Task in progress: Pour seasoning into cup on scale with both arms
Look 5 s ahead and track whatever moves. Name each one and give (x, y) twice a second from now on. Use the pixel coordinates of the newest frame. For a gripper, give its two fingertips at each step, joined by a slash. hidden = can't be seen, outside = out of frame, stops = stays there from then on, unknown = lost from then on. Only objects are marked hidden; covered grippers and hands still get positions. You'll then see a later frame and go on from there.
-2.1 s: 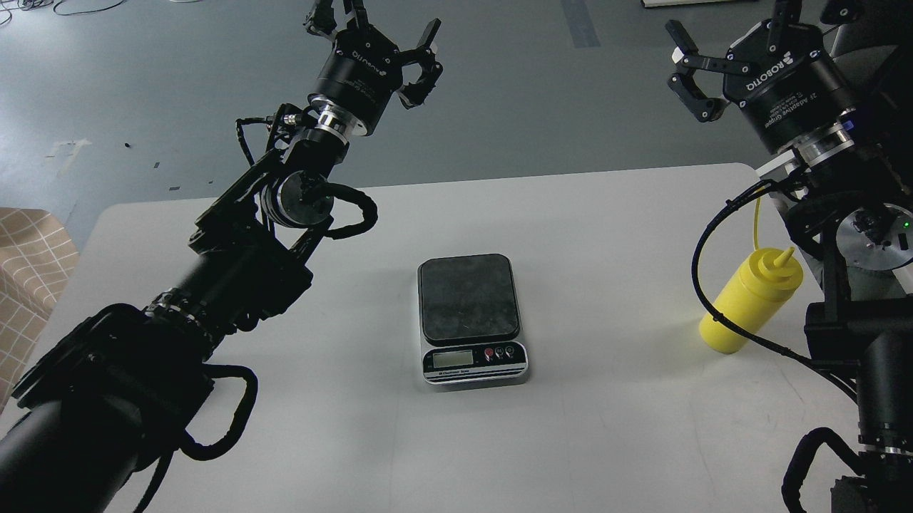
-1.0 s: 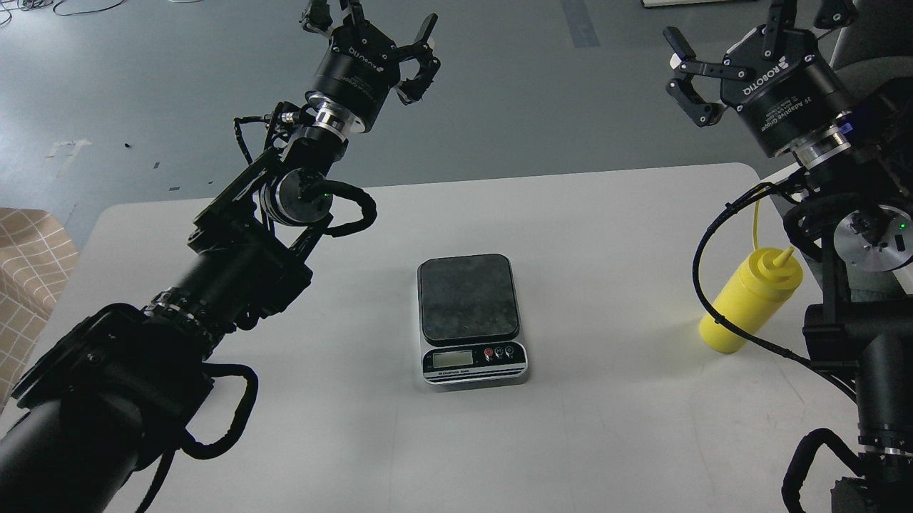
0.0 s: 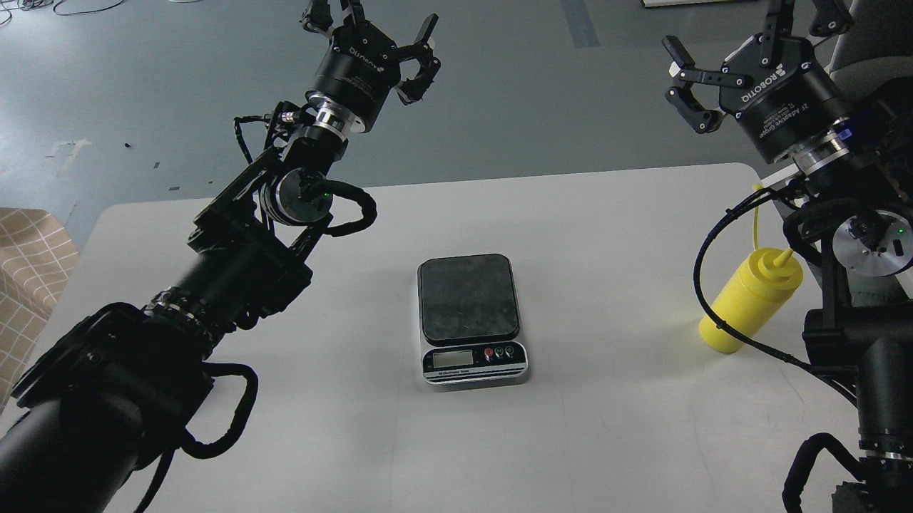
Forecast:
robot's left gripper: outside/(429, 15) outside/(430, 13) outside/(430, 12) outside outside (340, 15)/(291, 2) (248, 53)/(197, 41) (176, 121)/(121, 108) (88, 196)/(25, 184) (52, 241)/outside (84, 277)/(25, 266)
robot's right gripper: outside/(674, 34) outside/(675, 34) outside/(674, 38) outside/(675, 47) outside/(675, 50) outside/(677, 65) (750, 16)/(677, 83) (751, 19)/(678, 87) (746, 31)/(676, 97) (730, 34)/(663, 101) (730, 40)/(664, 106)

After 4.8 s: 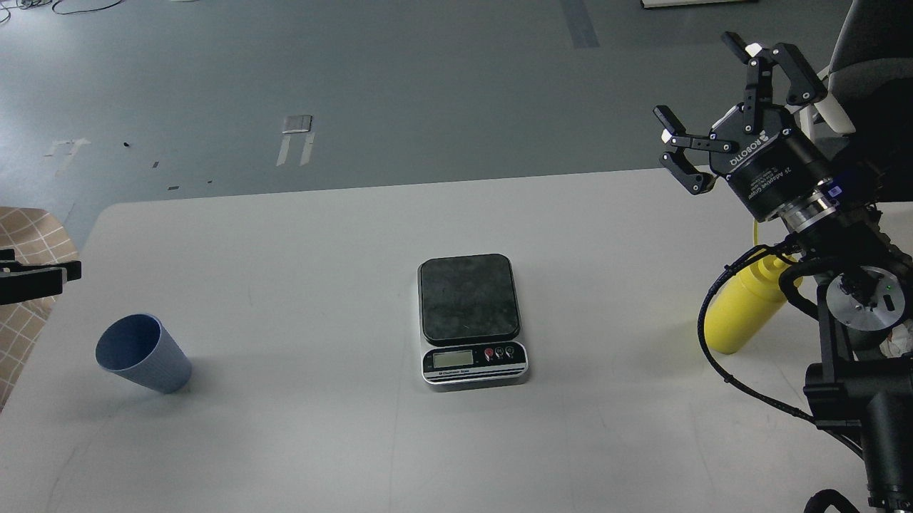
robot's left gripper: (69, 265)/(8, 255) (100, 313)/(44, 302) (138, 311)/(87, 302) (140, 329)/(89, 321) (135, 333)/(89, 325) (136, 325)/(100, 318) (136, 324)/(102, 316) (133, 335)/(104, 328) (118, 325)/(103, 319) (119, 324)/(103, 319) (114, 328)/(110, 327)
robot's right gripper: (730, 36)/(663, 103) (730, 42)/(664, 108) (731, 49)/(665, 115) (731, 50)/(665, 115) (730, 51)/(665, 116) (728, 59)/(665, 124) (728, 59)/(665, 124) (725, 61)/(665, 126) (722, 64)/(663, 129) stops

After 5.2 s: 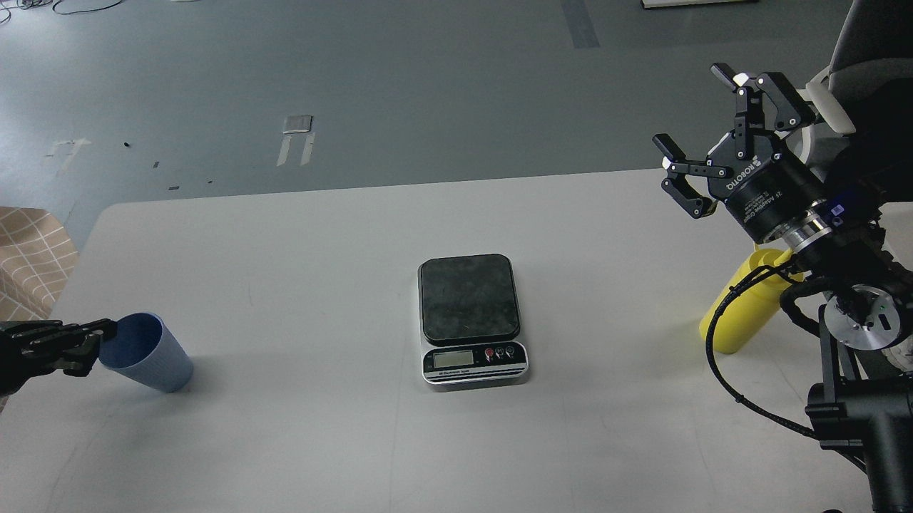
blue ribbed cup: (146, 352) (146, 352) (198, 319) (293, 257) (425, 258) (459, 271) (468, 278) (471, 278) stops
robot's left gripper: (112, 328)/(111, 328) (113, 332)/(113, 332) (154, 299)/(154, 299) (275, 225)/(275, 225) (409, 222)/(409, 222) (441, 230)/(441, 230) (455, 233)/(455, 233) (454, 239)/(452, 237) (482, 229)/(445, 202) outside/(472, 20) outside
robot's right gripper: (719, 68)/(662, 133) (719, 70)/(662, 134) (719, 71)/(663, 136) (720, 77)/(664, 141) (721, 78)/(665, 141) (726, 80)/(669, 142) (731, 86)/(674, 148) (737, 90)/(679, 151) (734, 94)/(677, 155) (758, 73)/(694, 135) outside/(745, 26)

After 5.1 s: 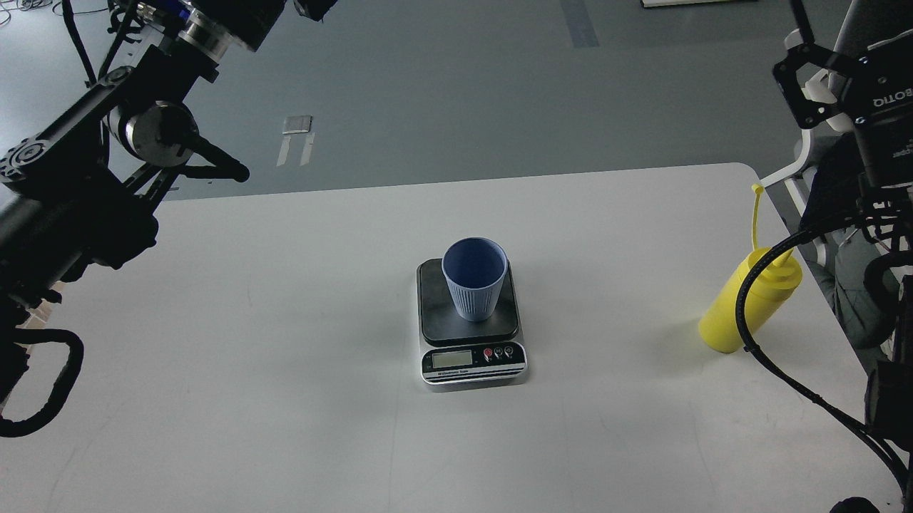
robot's left gripper: outside outside outside outside/(303, 0) outside/(302, 12) outside/(302, 13) outside/(284, 9) outside/(282, 10) outside/(284, 11) outside/(281, 12) outside/(282, 21)
robot's right gripper: outside outside/(904, 124) (885, 202)/(788, 226) (877, 251)/(787, 269) (853, 282)/(771, 299) (823, 286)/(748, 302) (802, 294)/(732, 312) (794, 284)/(725, 304) (790, 285)/(722, 304) (780, 282)/(717, 300) (759, 283)/(744, 289)

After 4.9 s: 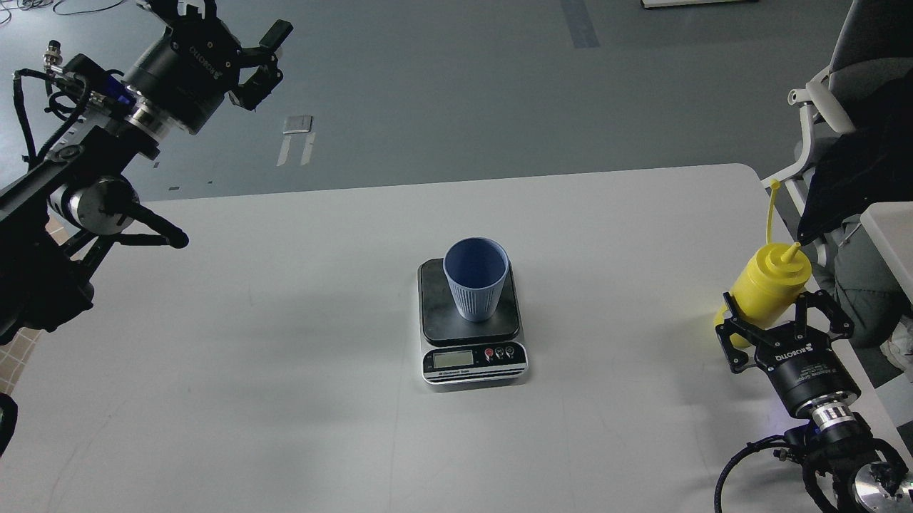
yellow squeeze bottle: (763, 294) (753, 258) (736, 105) (620, 61) (552, 92) (547, 120) (540, 146) (527, 156) (555, 114) (607, 71) (679, 66)
robot's left gripper: outside/(282, 19) outside/(279, 18) outside/(267, 1) outside outside outside outside outside outside outside outside
robot's right gripper: (766, 281)/(740, 289) (745, 269)/(741, 271) (729, 85)/(729, 85) (585, 51)/(585, 51) (538, 82)/(538, 82) (525, 118)/(525, 118) (520, 143)/(520, 143) (506, 158)/(506, 158) (536, 103)/(536, 103) (608, 53)/(608, 53) (669, 60)/(669, 60)

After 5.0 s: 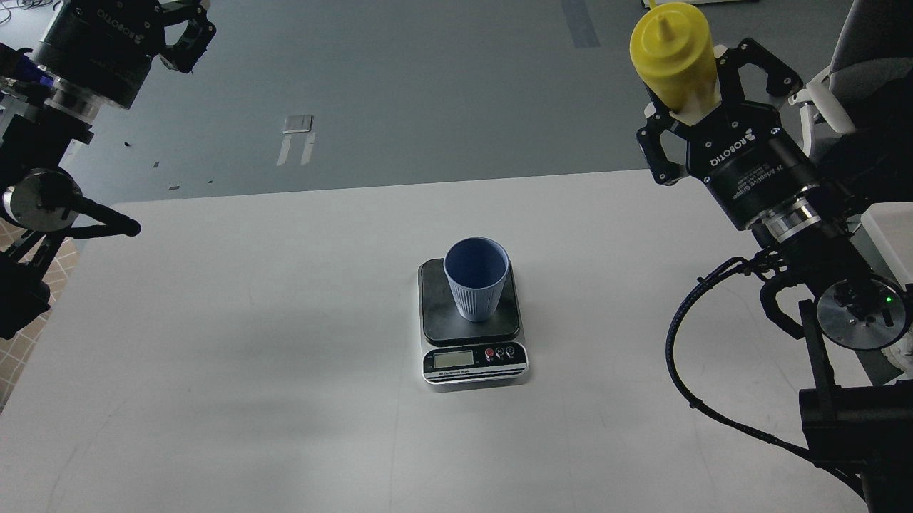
yellow squeeze bottle: (680, 66) (701, 145) (723, 216) (736, 255) (737, 273) (737, 294) (740, 301) stops
robot's left gripper: outside outside outside outside outside/(231, 2) outside/(230, 3) outside/(227, 9) outside/(228, 7) outside outside outside
robot's right gripper: (669, 62)/(669, 62) (702, 134)/(700, 135) (724, 205)/(722, 206) (728, 246)/(726, 246) (731, 260)/(727, 262) (747, 281)/(709, 292) (776, 292)/(711, 311) (830, 316)/(757, 333) outside outside outside

